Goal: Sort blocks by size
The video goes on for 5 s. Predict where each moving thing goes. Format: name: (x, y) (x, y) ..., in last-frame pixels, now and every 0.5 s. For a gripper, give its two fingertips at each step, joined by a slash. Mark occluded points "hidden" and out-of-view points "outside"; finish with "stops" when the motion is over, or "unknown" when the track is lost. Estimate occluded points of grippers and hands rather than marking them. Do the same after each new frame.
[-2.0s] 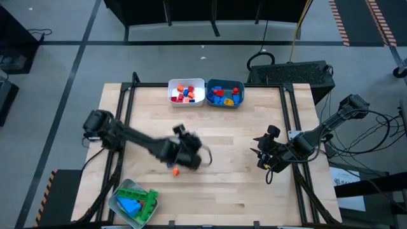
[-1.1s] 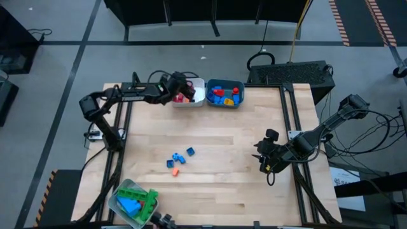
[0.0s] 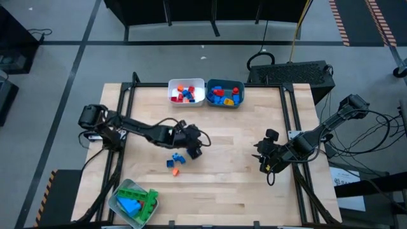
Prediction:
small blue block: (190, 151) hidden hidden hidden hidden hidden hidden hidden (176, 89) stops
robot's left gripper: (199, 134)/(202, 141) (194, 142)/(198, 150) (189, 141)/(197, 154) (187, 142)/(195, 153) (190, 147)/(193, 152) (198, 128)/(201, 132) (183, 89)/(187, 92) (181, 93)/(189, 102) (185, 137)/(182, 149) (186, 151)/(182, 164) (184, 153)/(179, 164)

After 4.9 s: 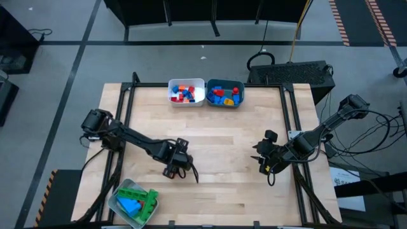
small orange block: hidden (176, 172) (176, 172) (176, 172) (176, 172) (176, 172) hidden hidden (176, 171) (181, 170) (186, 169)
robot's left gripper: (185, 153)/(180, 165) (187, 156)/(184, 162) (197, 149)/(196, 153) (189, 103)/(191, 107) (177, 92)/(180, 96) (183, 109)/(188, 117) (182, 153)/(183, 164) (177, 166)/(184, 173) (173, 168)/(181, 175) (173, 169)/(179, 174) (183, 167)/(186, 170)

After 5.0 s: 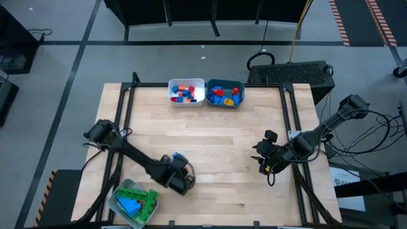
small orange block: (186, 169) hidden hidden hidden hidden (184, 100) (184, 100) (184, 100) hidden hidden hidden
robot's left gripper: (183, 167)/(186, 170) (193, 115)/(195, 118) (191, 89)/(194, 91) (188, 89)/(195, 95) (189, 118)/(192, 129) (180, 148)/(177, 160) (178, 151)/(173, 162) (179, 150)/(174, 160) (180, 152)/(178, 158) (193, 124)/(193, 131) (186, 83)/(189, 88)

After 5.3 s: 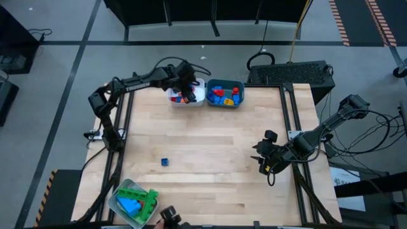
small blue block: (165, 162) (165, 162) (165, 162) hidden hidden hidden hidden hidden hidden hidden (186, 89)
robot's left gripper: (187, 85)/(190, 90) (187, 87)/(191, 95) (183, 134)/(184, 144) (169, 151)/(170, 162) (163, 155)/(164, 166) (164, 157)/(165, 167) (167, 158)/(167, 164) (169, 157)/(170, 162) (187, 133)/(188, 139) (184, 92)/(187, 97) (182, 87)/(187, 93)
robot's right gripper: (251, 156)/(253, 148) (251, 156)/(253, 148) (251, 156)/(253, 148) (251, 156)/(253, 148) (251, 156)/(253, 148) (251, 156)/(253, 148) (248, 157)/(249, 149) (244, 160)/(245, 152) stops

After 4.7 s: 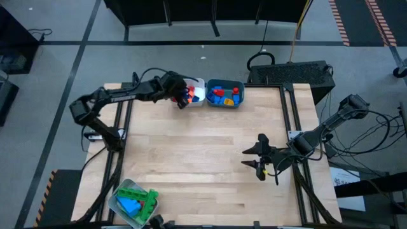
robot's left gripper: (183, 88)/(186, 93) (184, 87)/(188, 93) (186, 86)/(189, 94) (144, 106)/(142, 116) (144, 118)/(141, 127) (156, 129)/(154, 137) (159, 122)/(159, 129) (158, 119)/(160, 126) (158, 116)/(160, 123) (160, 122)/(160, 129) (160, 129)/(160, 136)
robot's right gripper: (242, 161)/(243, 153) (241, 160)/(242, 152) (257, 154)/(255, 143) (284, 152)/(279, 142) (281, 148)/(276, 138) (267, 158)/(263, 150) (260, 147)/(259, 138) (256, 136)/(257, 127) (255, 133)/(255, 125) stops

